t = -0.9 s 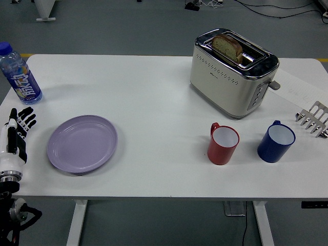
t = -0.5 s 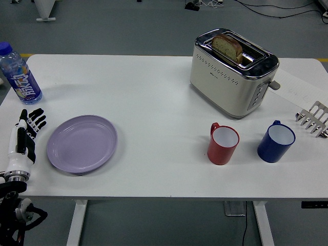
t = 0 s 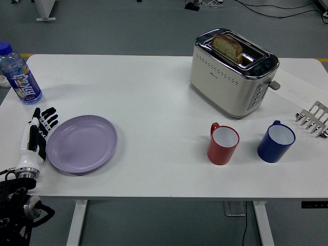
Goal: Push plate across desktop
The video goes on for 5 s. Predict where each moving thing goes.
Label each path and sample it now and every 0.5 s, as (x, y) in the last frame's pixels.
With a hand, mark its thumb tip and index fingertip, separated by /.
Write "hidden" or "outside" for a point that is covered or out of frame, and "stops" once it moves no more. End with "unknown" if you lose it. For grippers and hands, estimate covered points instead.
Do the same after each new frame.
purple plate: (82, 144) (95, 143) (112, 144) (129, 150) (142, 157) (150, 162) stops
black and white robot hand: (38, 109)/(53, 108) (55, 109)/(70, 108) (74, 110)/(89, 110) (94, 113)/(109, 114) (108, 117)/(124, 119) (113, 117)/(128, 118) (91, 103)/(107, 104) (44, 98)/(60, 99) (7, 96)/(26, 98) (2, 98)/(21, 100) (1, 101)/(19, 103)

